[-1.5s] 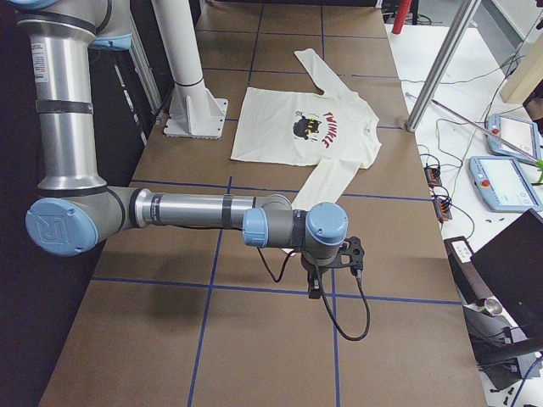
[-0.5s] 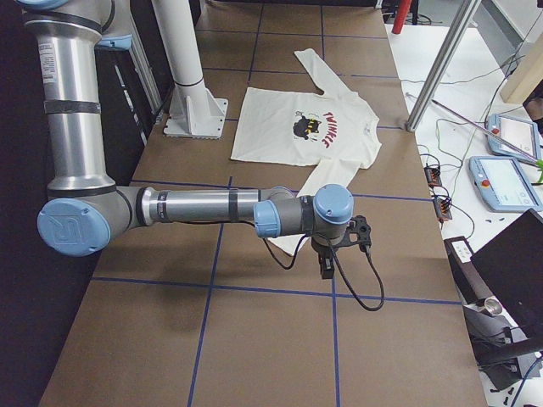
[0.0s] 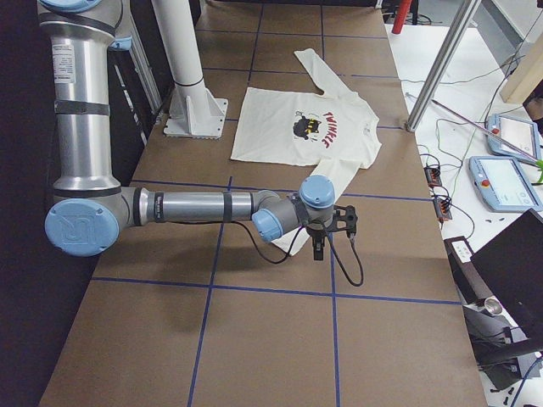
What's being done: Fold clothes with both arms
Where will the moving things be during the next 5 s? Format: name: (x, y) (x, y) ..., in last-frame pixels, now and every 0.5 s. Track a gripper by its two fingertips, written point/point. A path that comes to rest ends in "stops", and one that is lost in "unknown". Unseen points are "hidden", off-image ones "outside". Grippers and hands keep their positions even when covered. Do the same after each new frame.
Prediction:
cream long-sleeved shirt: (311, 136) (311, 136) (311, 136) (311, 136) (311, 136) (311, 136) (311, 134) (311, 133) (310, 129) (309, 125) (309, 123)
robot's right gripper: (314, 229)/(314, 255) (298, 230)/(299, 254) (291, 233)/(291, 256) (284, 234)/(284, 256) (282, 237)/(282, 256) (283, 244)/(283, 247) (287, 235)/(287, 235) (310, 182)/(310, 182) (341, 108)/(341, 108) (317, 83)/(317, 84) (309, 79)/(309, 79)

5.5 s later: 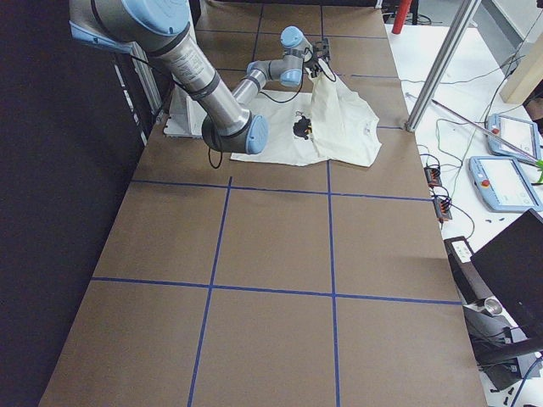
robot's left gripper: outside outside outside outside (327, 3)/(325, 11) (319, 28)/(320, 35) (307, 43)/(310, 50) (304, 43)/(307, 52) (303, 45)/(306, 53) (303, 49)/(305, 54) (305, 51)/(306, 54)
robot's right gripper: (320, 70)/(320, 71) (319, 65)/(319, 66) (319, 65)/(319, 66) (318, 62)/(318, 76) (323, 69)/(320, 85) (333, 104)/(330, 118) (332, 136)/(331, 152) (331, 145)/(331, 162) stops

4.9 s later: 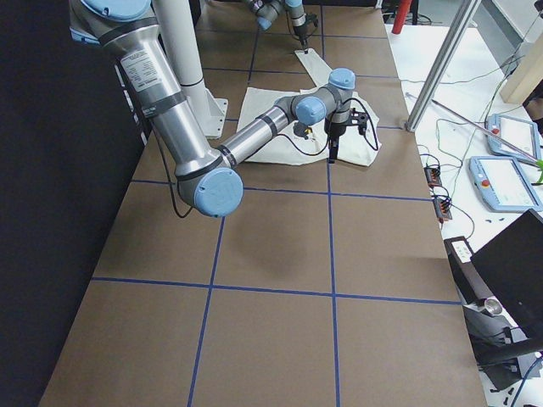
robot's left gripper: (304, 51)/(306, 54) (308, 54)/(308, 54) (323, 60)/(323, 60) (335, 59)/(335, 60) (325, 67)/(326, 67) (318, 108)/(319, 108) (305, 140)/(307, 141) (302, 133)/(306, 139) (311, 111)/(312, 118) (307, 75)/(304, 84) (301, 64)/(297, 73)
robot's right gripper: (331, 146)/(331, 162) (332, 146)/(332, 163) (329, 165)/(329, 183) (326, 190)/(324, 210) (324, 197)/(323, 217) (324, 199)/(322, 219) (325, 198)/(323, 219) (324, 189)/(322, 209) (304, 167)/(300, 186) (278, 155)/(271, 172) (250, 145)/(243, 161)

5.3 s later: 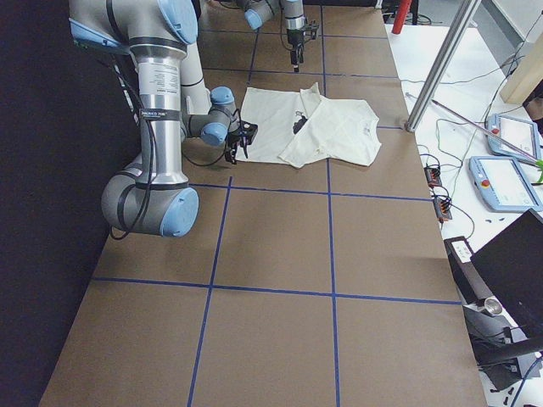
robot's left gripper: (301, 64)/(296, 73) (301, 65)/(296, 73) (301, 65)/(296, 74) (301, 65)/(296, 74) (300, 65)/(296, 74) (286, 75)/(284, 83) (261, 82)/(261, 90) (252, 83)/(253, 92) (252, 84)/(252, 92) (251, 85)/(252, 92) (250, 89)/(250, 92)
robot's right gripper: (243, 148)/(236, 163) (240, 147)/(233, 162) (240, 149)/(233, 163) (238, 153)/(234, 162) (239, 156)/(238, 157) (243, 148)/(242, 149) (245, 145)/(245, 145) stops

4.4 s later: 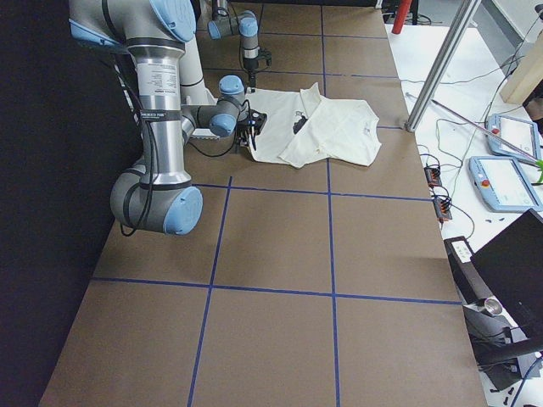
cream long-sleeved shirt: (309, 127) (309, 127) (308, 127) (305, 123) (288, 122) (272, 121) (280, 125) (288, 125) (295, 126) (303, 126) (306, 128)
robot's left gripper: (252, 85)/(252, 92) (250, 88)/(251, 92) (249, 89)/(249, 90) (244, 80)/(244, 80) (234, 71)/(234, 71) (221, 68)/(221, 68) (237, 69)/(237, 69) (269, 66)/(269, 66) (282, 65)/(282, 65) (309, 71)/(309, 71) (325, 81)/(325, 81)
robot's right gripper: (247, 145)/(247, 145) (248, 145)/(247, 145) (248, 144)/(248, 145) (245, 138)/(245, 139) (218, 129)/(218, 130) (204, 124)/(204, 125) (234, 127)/(234, 128) (269, 133)/(269, 133) (291, 139)/(290, 140) (318, 138)/(318, 139) (333, 154)/(333, 154)

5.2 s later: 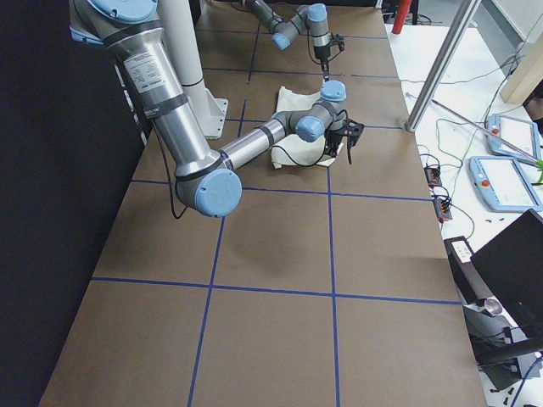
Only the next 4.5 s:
cream long-sleeved shirt: (307, 129) (307, 129) (307, 130) (307, 130) (307, 130) (307, 130) (307, 130) (305, 131) (293, 138) (280, 145)
robot's left gripper: (326, 82)/(326, 83) (327, 84)/(327, 84) (326, 84)/(326, 85) (325, 78)/(326, 86) (320, 71)/(322, 79) (317, 64)/(318, 71) (316, 62)/(317, 68) (316, 61)/(316, 67) (316, 61)/(316, 67) (311, 62)/(311, 68)
robot's right gripper: (334, 156)/(334, 156) (332, 154)/(332, 154) (331, 152)/(329, 155) (327, 144)/(320, 160) (300, 152)/(293, 169) (281, 152)/(273, 168) (279, 154)/(270, 169) (278, 161)/(275, 167) (272, 165)/(272, 165) (233, 167)/(232, 168)

